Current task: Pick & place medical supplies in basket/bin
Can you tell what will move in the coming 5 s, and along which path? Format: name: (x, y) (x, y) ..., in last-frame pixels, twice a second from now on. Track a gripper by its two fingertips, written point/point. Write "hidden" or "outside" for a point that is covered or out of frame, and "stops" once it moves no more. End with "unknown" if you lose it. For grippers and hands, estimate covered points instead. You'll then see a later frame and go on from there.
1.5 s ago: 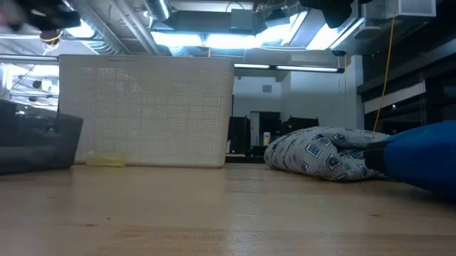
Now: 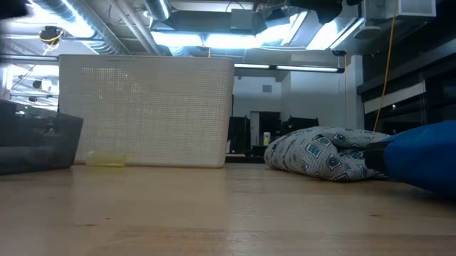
robot's left gripper: outside (119, 98)/(109, 99) (133, 117)/(124, 123) (126, 145)/(115, 155) (123, 152)/(115, 161) (127, 151)/(121, 160) (118, 154)/(114, 161) (124, 146)/(124, 146) (121, 143)/(121, 143) (101, 158)/(101, 158) (130, 154)/(130, 154)
robot's right gripper: (292, 5)/(288, 13) (293, 5)/(288, 13) (295, 12)/(290, 19) (296, 14)/(291, 22) (298, 19)/(293, 26) (298, 18)/(293, 26) (297, 18)/(293, 26) (295, 14)/(291, 23) (295, 16)/(291, 24) (295, 17)/(292, 25) (298, 14)/(293, 23)

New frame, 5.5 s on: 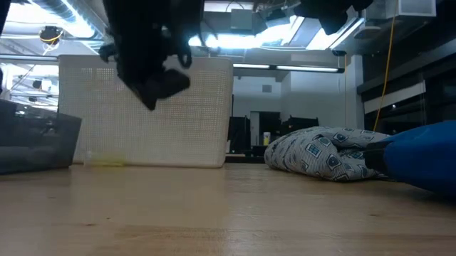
translucent yellow plastic case: (104, 160) (104, 160) (104, 160) (105, 161) (106, 162) (108, 164) (108, 164) (107, 164) (106, 163) (108, 161) (89, 110)
robot's left gripper: (152, 107)/(152, 107) (122, 139)/(122, 139) (111, 153)/(111, 153) (146, 154)/(146, 154) (175, 106)/(175, 107) (152, 122)/(158, 124) (122, 120)/(137, 126) (118, 138)/(135, 144) (105, 168)/(120, 175) (118, 172)/(126, 177) (130, 128)/(136, 127)
robot's right gripper: (298, 15)/(294, 24) (300, 12)/(295, 22) (301, 12)/(295, 22) (301, 14)/(296, 23) (302, 14)/(296, 24) (302, 14)/(296, 23) (308, 7)/(301, 18) outside/(308, 10) stops

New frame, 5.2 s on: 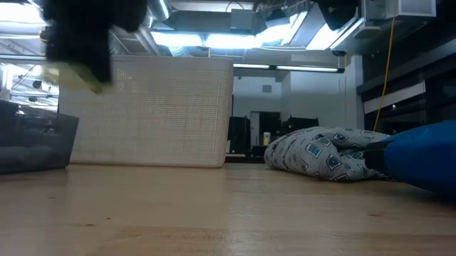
robot's left gripper: (103, 91)/(107, 85) outside outside outside outside outside (236, 15)/(241, 0) (278, 68)/(284, 75) (291, 100)/(299, 106) (292, 104)/(303, 108) (296, 114)/(307, 119)
robot's right gripper: outside/(308, 9) outside/(308, 9) outside/(308, 9) outside/(308, 9) outside (315, 42)/(310, 49) (343, 100)/(342, 99) (366, 109)/(363, 109) (382, 116)/(378, 114) (375, 115)/(367, 109) (376, 131)/(366, 122)

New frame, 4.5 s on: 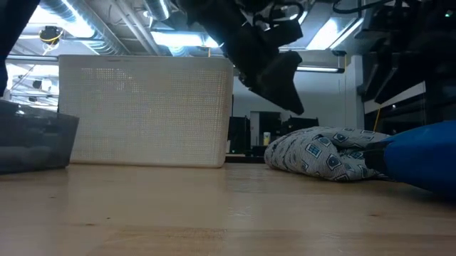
folded patterned hospital gown: (332, 154) (332, 154) (333, 154) (333, 154) (335, 152) (337, 150) (347, 117) (358, 75) (357, 36) (303, 10) (249, 9)
robot's left gripper: (292, 104)/(303, 108) (296, 114)/(307, 119) (298, 135)/(309, 140) (301, 148)/(313, 152) (304, 185)/(312, 189) (326, 167)/(326, 167) (343, 126)/(343, 126) (350, 79)/(350, 79) (341, 17)/(341, 17) outside outside
robot's right gripper: (375, 115)/(367, 109) (376, 131)/(366, 122) (372, 148)/(361, 139) (371, 184)/(360, 175) (359, 187)/(354, 181) (353, 182)/(353, 181) (340, 126)/(340, 126) (335, 83)/(335, 83) (314, 23)/(314, 23) outside outside

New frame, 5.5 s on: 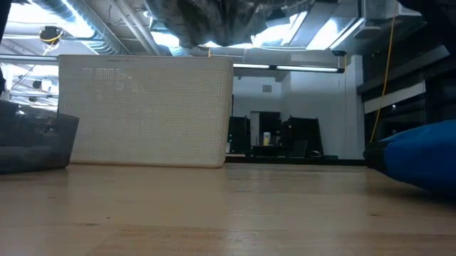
folded patterned hospital gown: (208, 14) (185, 39) (177, 87) (171, 105) (165, 122) (161, 137) stops
robot's left gripper: (196, 8)/(196, 8) (180, 37)/(180, 37) (159, 81)/(159, 81) (152, 73)/(152, 73) (139, 41)/(140, 41) outside outside outside outside (111, 6)/outside (125, 47)/(118, 38)
robot's right gripper: outside outside (163, 50)/(163, 50) (163, 50)/(169, 53) (174, 10)/(183, 18) outside outside outside outside outside (376, 43)/(357, 57)

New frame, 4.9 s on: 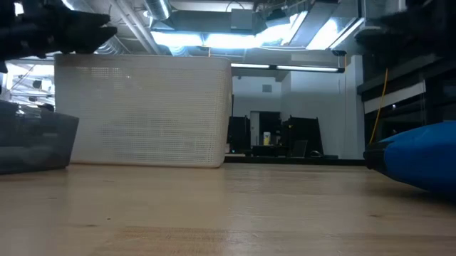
white perforated basket: (143, 110) (143, 110) (142, 110) (138, 106) (140, 103) (138, 100) (156, 105) (162, 108) stops
robot's left gripper: (124, 43)/(117, 34) (124, 48)/(117, 39) (124, 59)/(117, 50) (111, 47)/(99, 37) (100, 48)/(84, 44) (79, 48)/(52, 37) (66, 1)/outside (70, 30)/(39, 18) (76, 44)/(49, 33) stops
robot's right gripper: (381, 27)/(360, 44) (380, 73)/(358, 84) (379, 85)/(357, 93) (374, 98)/(354, 102) (380, 119)/(358, 123) (376, 114)/(354, 119) (381, 57)/(355, 71) (385, 54)/(356, 69) (379, 74)/(354, 87) stops

